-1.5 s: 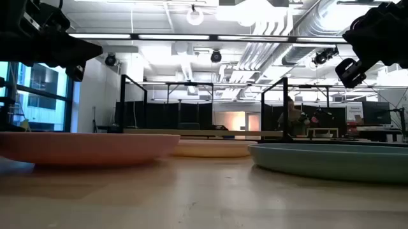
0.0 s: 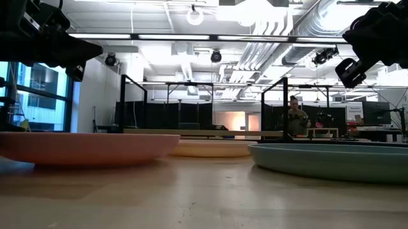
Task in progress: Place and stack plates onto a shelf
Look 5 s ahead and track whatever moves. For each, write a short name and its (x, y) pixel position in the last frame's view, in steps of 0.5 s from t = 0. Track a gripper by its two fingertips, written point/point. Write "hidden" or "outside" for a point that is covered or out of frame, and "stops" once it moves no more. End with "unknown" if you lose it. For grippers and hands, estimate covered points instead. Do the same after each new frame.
light green plate: (339, 162) (339, 162) (339, 162) (339, 162) (339, 162) (339, 162) (339, 162) (339, 162) (335, 153) (314, 112) (293, 71)
robot's left gripper: (103, 52)/(103, 52) (103, 52)/(103, 52) (103, 52)/(103, 52) (103, 52)/(103, 52) (103, 51)/(103, 51) (103, 52)/(103, 52) (104, 48)/(104, 48) (105, 27)/(105, 27) stops
robot's right gripper: (346, 38)/(346, 38) (346, 38)/(346, 38) (346, 38)/(346, 38) (346, 38)/(346, 38) (321, 12)/(321, 12) outside outside (338, 46)/(338, 63) (371, 134)/(384, 145) (371, 157)/(379, 161) (369, 135)/(369, 135)

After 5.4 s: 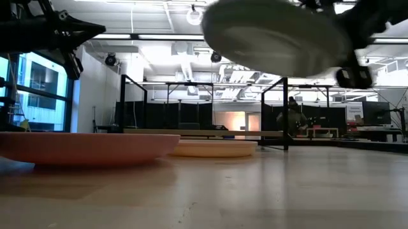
light green plate: (277, 38) (255, 63) (234, 88) (231, 103) (232, 114) (236, 125) stops
robot's left gripper: (106, 30)/(106, 30) (107, 32)/(107, 32) (107, 31)/(107, 31) (107, 32)/(107, 32) (107, 32)/(107, 32) (107, 32)/(107, 32) (107, 32)/(107, 32) outside outside outside (60, 78)/(72, 67)
robot's right gripper: (300, 74)/(300, 74) (262, 98)/(262, 98) (256, 105)/(256, 105) (259, 112)/(259, 112) (260, 114)/(261, 115) (258, 111)/(268, 119) (251, 81)/(263, 91) (255, 44)/(264, 58) outside/(266, 15) stops

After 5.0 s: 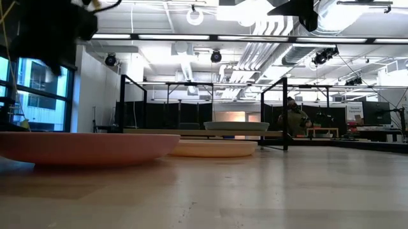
salmon pink plate: (83, 149) (83, 149) (86, 147) (98, 138) (146, 98) (176, 82) (176, 100) (172, 114) (170, 121) stops
robot's left gripper: (60, 78)/(72, 67) (42, 130)/(61, 120) (42, 151)/(62, 143) (60, 133)/(62, 132) (130, 88)/(130, 88) (154, 99)/(154, 99) (152, 111)/(152, 111) (146, 119)/(148, 117) (144, 121)/(150, 113) (147, 119)/(155, 109) (174, 7)/outside
robot's right gripper: outside/(267, 14) (265, 1)/(268, 16) (267, 5)/(269, 20) (267, 6)/(270, 21) (263, 15)/(267, 28) (261, 9)/(264, 23) (261, 8)/(264, 22) (261, 8)/(264, 22) (261, 8)/(264, 22) (261, 8)/(264, 23) (260, 0)/(263, 16)

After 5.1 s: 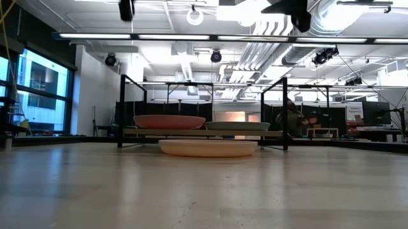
dark teal plate: hidden hidden hidden hidden hidden hidden (105, 32) (181, 55) (180, 83) (176, 99) (178, 112)
robot's left gripper: outside outside (111, 2)/outside outside outside outside (136, 45)/(136, 45) (145, 79)/(145, 79) (152, 104)/(152, 104) (149, 110)/(149, 109) (146, 112)/(149, 108)
robot's right gripper: outside/(261, 12) outside outside outside outside/(257, 2) outside/(257, 4) outside/(257, 7) outside/(256, 15) stops

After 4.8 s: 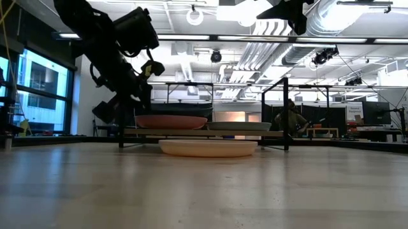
dark teal plate: (178, 111) (178, 114) (178, 114) (178, 114) (178, 114) (178, 114) (178, 114) (178, 114) (177, 114) (171, 115) (168, 115)
robot's left gripper: (148, 112)/(149, 110) (141, 108)/(148, 101) (167, 54)/(173, 43) outside outside outside outside outside stops
robot's right gripper: (254, 2)/(256, 17) (254, 2)/(256, 17) outside/(253, 11) outside/(241, 7) (215, 58)/(216, 58) (219, 108)/(219, 108) (215, 110)/(215, 110) (213, 110)/(213, 110) (215, 117)/(215, 117) (210, 117)/(210, 117) (212, 111)/(212, 111)

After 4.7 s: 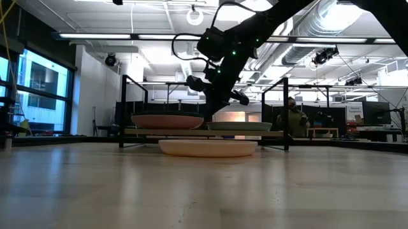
magenta plate: hidden hidden hidden hidden hidden hidden hidden hidden hidden (375, 2) (232, 51)
robot's right gripper: (207, 117)/(207, 117) (221, 94)/(221, 94) (241, 37)/(241, 37) (251, 16)/(251, 16) outside (405, 14)/(394, 42) outside outside outside outside (245, 72)/(245, 72)

